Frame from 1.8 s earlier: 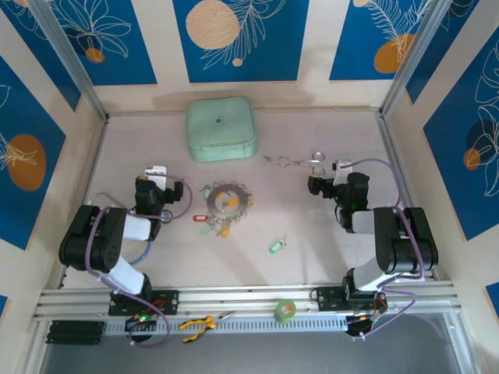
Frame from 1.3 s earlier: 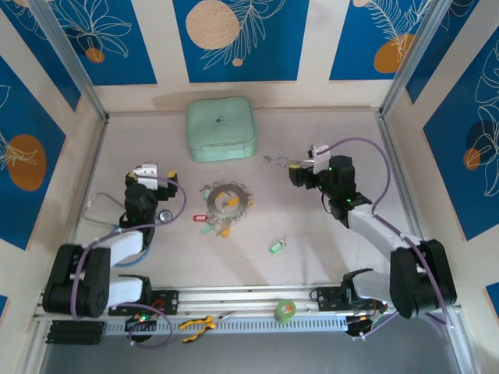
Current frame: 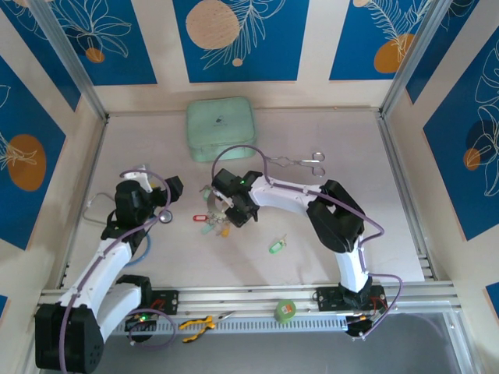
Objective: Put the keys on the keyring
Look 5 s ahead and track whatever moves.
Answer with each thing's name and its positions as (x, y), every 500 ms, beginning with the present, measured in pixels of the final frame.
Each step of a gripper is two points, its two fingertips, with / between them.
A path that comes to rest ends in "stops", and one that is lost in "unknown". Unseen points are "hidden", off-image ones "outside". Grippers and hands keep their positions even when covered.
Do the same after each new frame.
robot's right gripper: (240, 219)/(248, 211) (241, 215)/(247, 209) (242, 214)/(247, 209) (245, 211)/(248, 207) (247, 209)/(249, 206) (240, 212)/(245, 207) (253, 208)/(260, 211) (250, 210)/(254, 213) (250, 209)/(254, 212) (250, 207)/(253, 211) (250, 207)/(250, 207)

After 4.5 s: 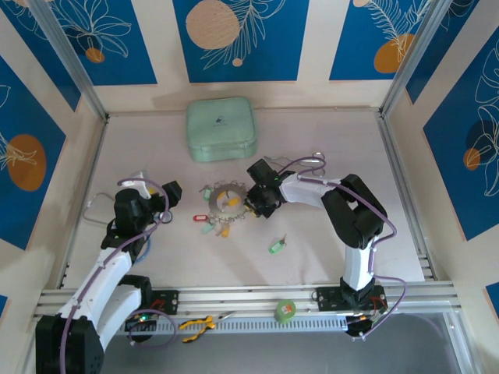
metal keyring disc with tagged keys: (226, 204) (226, 203) (227, 205) (228, 207) (240, 210) (239, 210) (240, 210) (241, 210) (240, 210) (238, 210) (236, 209)
robot's left gripper: (153, 190)/(175, 183) (153, 190)/(175, 183) (152, 190)/(174, 183) (185, 185)/(201, 191) (224, 196)/(229, 206) (234, 197)/(237, 204) (235, 198)/(236, 200) (235, 196)/(237, 201) (236, 197)/(238, 201) (231, 196)/(236, 206) (226, 200)/(230, 208)
robot's right gripper: (250, 207)/(253, 211) (250, 207)/(251, 207) (247, 198)/(247, 198) (246, 194)/(246, 194) (243, 197)/(243, 197) (241, 200)/(241, 200) (240, 198)/(240, 198) stops

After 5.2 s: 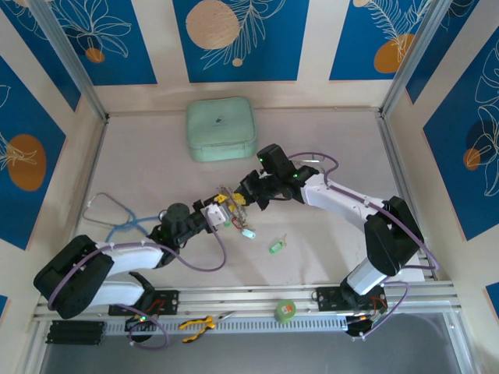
robot's left gripper: (226, 198)/(230, 205) (228, 195)/(232, 201) (230, 197)/(232, 199) (231, 198)/(231, 198) (232, 200)/(233, 200) stops
robot's right gripper: (235, 198)/(235, 198) (235, 198)/(235, 198) (234, 198)/(234, 198) (232, 193)/(237, 200) (250, 181)/(258, 177) (244, 208)/(243, 200) (243, 207)/(242, 200) (244, 205)/(242, 198) (240, 204)/(239, 203) stops

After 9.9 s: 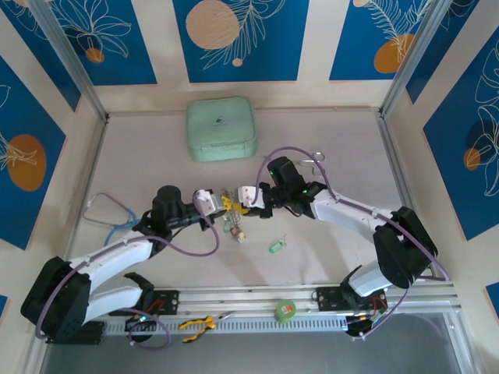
metal keyring disc with tagged keys: (232, 213) (232, 217) (232, 217) (233, 218) (233, 220) (234, 220) (235, 220) (236, 222) stops
robot's left gripper: (230, 203)/(231, 203) (230, 208)/(230, 209) (230, 209)/(230, 210) (228, 203)/(231, 211) (228, 205)/(232, 216) (231, 208)/(233, 213) stops
robot's right gripper: (240, 209)/(239, 203) (237, 212)/(236, 205) (234, 211)/(234, 207) (235, 210)/(235, 210) (235, 211)/(235, 211) (235, 211)/(235, 211) (235, 210)/(235, 210) (237, 213)/(236, 207) (238, 215)/(237, 211) (238, 213)/(238, 207) (274, 207)/(280, 205)

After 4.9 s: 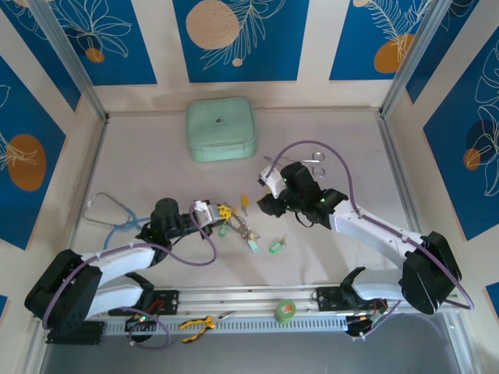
key with green tag: (278, 245) (278, 245) (278, 245) (278, 245) (278, 245) (277, 242) (268, 228) (254, 226) (243, 218) (240, 217) (237, 217)
robot's right gripper: (261, 201)/(267, 194) (288, 243)/(299, 248) (283, 242)/(289, 249) (281, 241)/(287, 248) (283, 241)/(285, 245) (286, 243)/(286, 243) (268, 226)/(268, 226) (256, 220)/(256, 220) (242, 215)/(242, 215) (237, 216)/(237, 216) (238, 214)/(238, 214)

